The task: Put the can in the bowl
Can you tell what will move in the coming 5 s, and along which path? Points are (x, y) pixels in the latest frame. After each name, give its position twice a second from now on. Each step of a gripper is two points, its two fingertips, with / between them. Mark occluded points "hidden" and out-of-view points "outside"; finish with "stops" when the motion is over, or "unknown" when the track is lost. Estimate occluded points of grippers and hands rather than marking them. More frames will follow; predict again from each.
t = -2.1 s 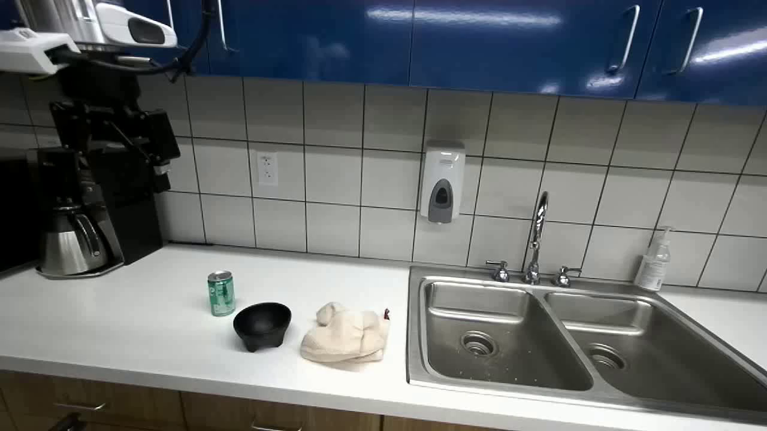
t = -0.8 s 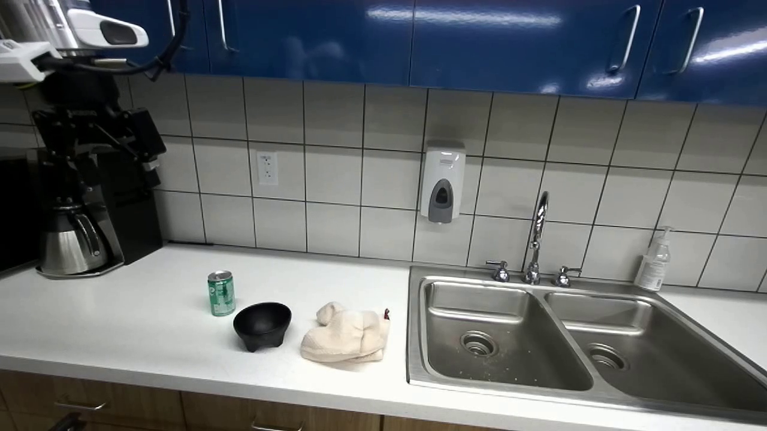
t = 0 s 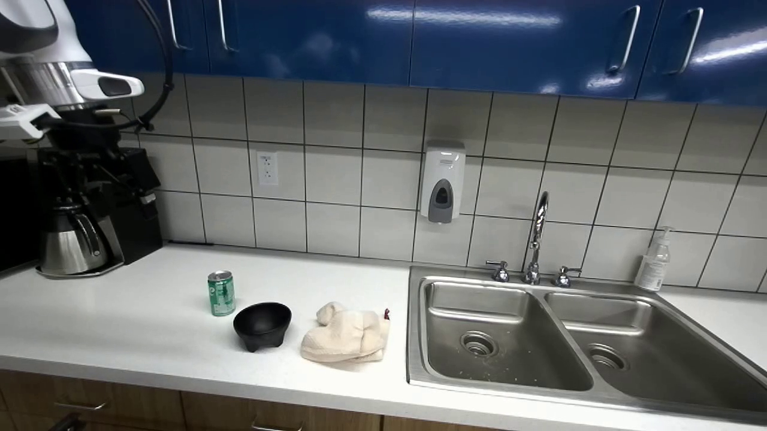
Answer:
gripper: (152, 214)/(107, 215) (173, 229)/(132, 229) (199, 237)/(160, 238) (202, 249)/(164, 249) (202, 258)/(165, 258) (208, 267)/(172, 268) (214, 273)/(179, 274) (218, 280)/(184, 280) (223, 289)/(190, 289) (230, 291)/(198, 291) (235, 291)/(205, 291)

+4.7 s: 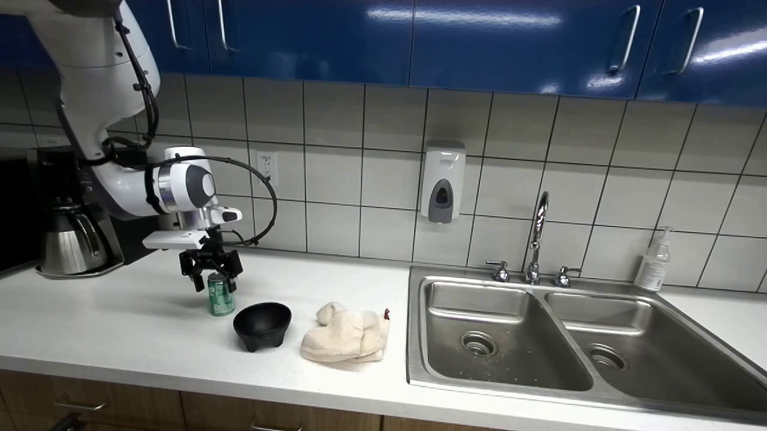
green soda can: (222, 293) (222, 293) (223, 293) (223, 291) (223, 283) (226, 274) (231, 274) (235, 270) (242, 274) (249, 276) (252, 280)
gripper: (232, 291)/(201, 291) (237, 293)/(208, 293) (234, 295)/(214, 295) (231, 294)/(211, 294) (233, 285)/(213, 285) (235, 277)/(215, 277) (240, 277)/(220, 277) (245, 273)/(224, 274) (251, 275)/(230, 276) (260, 280)/(239, 281) (263, 280)/(241, 281)

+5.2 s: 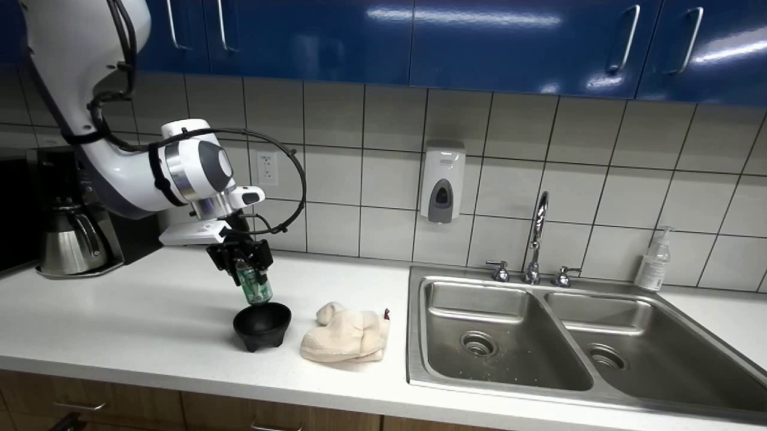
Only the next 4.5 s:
green soda can: (253, 281) (252, 294) (252, 307) (251, 314) (251, 321) (253, 322) stops
gripper: (263, 283)/(241, 284) (262, 296)/(239, 297) (261, 310)/(238, 310) (262, 318)/(238, 317) (263, 325)/(236, 324) (266, 323)/(232, 321) (264, 304)/(229, 303) (251, 290)/(214, 289) (231, 287)/(192, 284) (224, 274)/(184, 272)

